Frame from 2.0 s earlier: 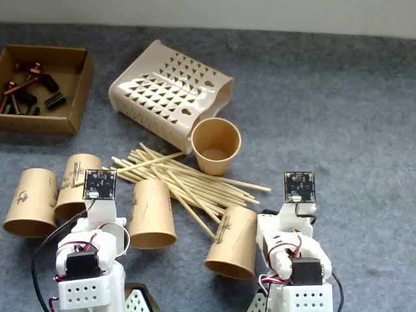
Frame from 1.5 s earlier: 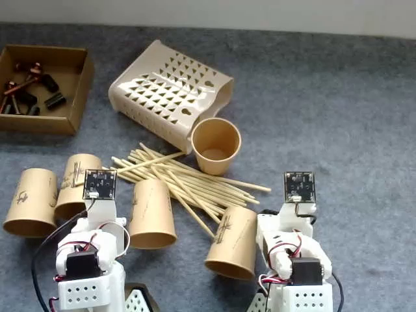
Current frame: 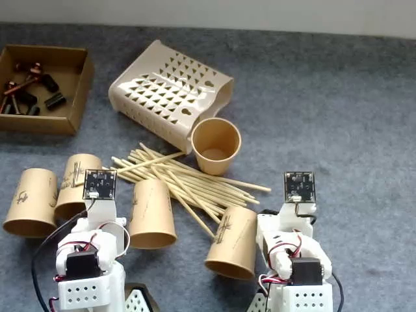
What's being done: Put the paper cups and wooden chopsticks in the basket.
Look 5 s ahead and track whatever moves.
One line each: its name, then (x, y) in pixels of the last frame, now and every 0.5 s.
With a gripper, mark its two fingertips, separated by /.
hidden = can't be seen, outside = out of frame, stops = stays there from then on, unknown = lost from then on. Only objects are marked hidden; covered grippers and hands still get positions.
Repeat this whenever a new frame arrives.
brown paper cup: (78, 186) (77, 185) (76, 185) (75, 185) (75, 185) (75, 185) (75, 185) (75, 185) (75, 185) (75, 184) (68, 184)
left gripper: (104, 209)/(110, 209) (103, 206)/(114, 207) (102, 202)/(117, 204) (102, 200)/(120, 203) (104, 199)/(121, 203) (105, 199)/(122, 203) (105, 199)/(122, 203) (105, 199)/(122, 203) (105, 199)/(122, 203) (104, 199)/(121, 203) (94, 194)/(119, 197)
right gripper: (266, 211)/(274, 212) (266, 212)/(274, 213) (266, 213)/(274, 214) (272, 205)/(280, 206) (288, 184)/(295, 185) (292, 160)/(299, 160) (277, 132)/(283, 130) (257, 114)/(264, 112) (239, 100)/(245, 97) (230, 99)/(237, 96) (234, 101)/(243, 98)

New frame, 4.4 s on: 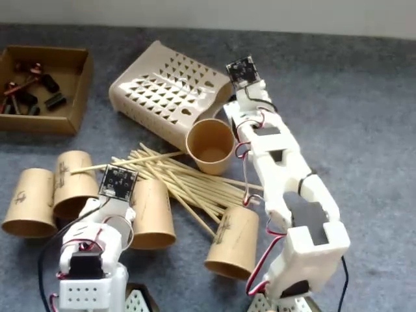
beige plastic basket: (170, 96) (170, 96) (170, 96) (170, 96) (170, 96) (170, 96) (170, 96) (159, 88) (157, 88) (174, 94) (183, 103)
brown paper cup: (75, 185) (72, 184) (56, 186) stops
brown paper cup: (211, 146) (211, 146) (215, 146) (215, 146) (215, 146) (216, 145) (216, 145) (216, 145) (216, 145) (216, 145) (237, 170)
brown paper cup: (31, 203) (29, 203) (14, 203) stops
brown paper cup: (152, 214) (152, 214) (152, 214) (152, 214) (152, 214) (152, 214) (152, 214) (152, 214) (142, 215) stops
wooden chopstick: (127, 162) (127, 162) (127, 162) (127, 162) (128, 162) (128, 162) (129, 162) (104, 159) (105, 150) stops
left gripper: (105, 199)/(122, 203) (98, 198)/(118, 201) (81, 181)/(121, 177) (105, 166)/(146, 169) (125, 155)/(165, 161) (139, 147)/(177, 153) (152, 140)/(189, 146) (130, 134)/(156, 133) (134, 133)/(150, 133) (131, 127)/(138, 128) (133, 115)/(139, 116)
right gripper: (230, 99)/(237, 96) (230, 99)/(237, 96) (248, 108)/(264, 105) (254, 135)/(272, 133) (258, 151)/(279, 150) (261, 153)/(282, 152) (265, 154)/(285, 154) stops

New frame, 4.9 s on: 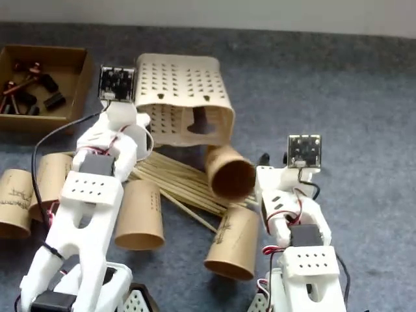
beige plastic basket: (182, 101) (185, 111) (184, 111) (182, 106) (181, 102) (182, 98) (187, 97) (184, 97) stops
brown paper cup: (229, 172) (272, 159) stops
left gripper: (133, 118)/(140, 119) (131, 105)/(138, 106) (131, 99)/(138, 100) (131, 91)/(137, 92) (130, 82)/(136, 83) (131, 76)/(138, 77) (136, 74)/(144, 75) (120, 78)/(147, 79) (100, 89)/(137, 91) (65, 131)/(77, 131) (52, 157)/(65, 160)

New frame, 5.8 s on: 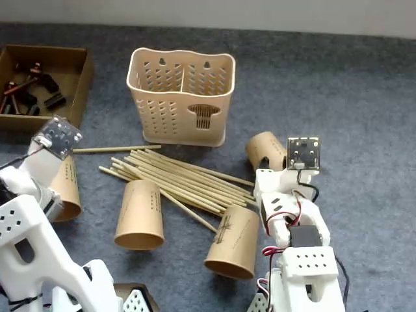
brown paper cup: (57, 187) (57, 183) (57, 180) (60, 174) (60, 159) (80, 137) (123, 107) (164, 84) (197, 77) (207, 85) (208, 82)
left gripper: (32, 199)/(47, 205) (33, 195)/(45, 200) (34, 191)/(43, 195) (37, 184)/(43, 187) (35, 168)/(42, 169) (52, 146)/(59, 147) (90, 122)/(97, 123) (130, 100)/(137, 102) (164, 88)/(171, 90) (170, 88)/(197, 94) (166, 76)/(207, 83)

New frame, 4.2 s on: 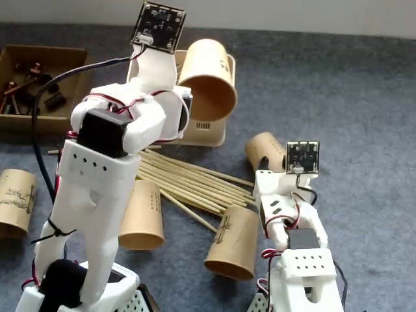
left gripper: (176, 88)/(182, 90) (166, 88)/(207, 97) (166, 69)/(207, 74) (157, 56)/(202, 47) (147, 47)/(197, 25) (136, 51)/(188, 42) (79, 69)/(131, 64) (50, 100)/(82, 98) (57, 138)/(73, 137) (74, 168)/(90, 166) (79, 172)/(94, 168)
right gripper: (265, 157)/(285, 157) (265, 157)/(285, 157) (265, 157)/(285, 157) (265, 157)/(285, 157) (265, 157)/(285, 157) (265, 157)/(285, 158) (265, 157)/(285, 158) (265, 157)/(285, 158) (265, 157)/(285, 158) (265, 157)/(285, 158) (275, 157)/(296, 160)

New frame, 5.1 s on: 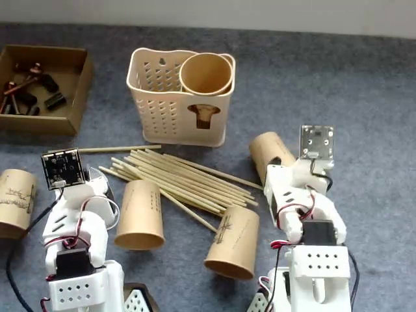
brown paper cup: (276, 162) (276, 162) (276, 162) (275, 161) (279, 156) (293, 146) (312, 124) (272, 83) (239, 74) (232, 69) (227, 63)
right gripper: (278, 157)/(299, 160) (278, 168)/(300, 171) (267, 175)/(289, 178) (262, 176)/(278, 178) (267, 174)/(277, 176) (278, 171)/(286, 171) (292, 157)/(302, 159) (261, 120)/(270, 118) (235, 106)/(242, 101) (231, 98)/(238, 91) (235, 92)/(241, 85)

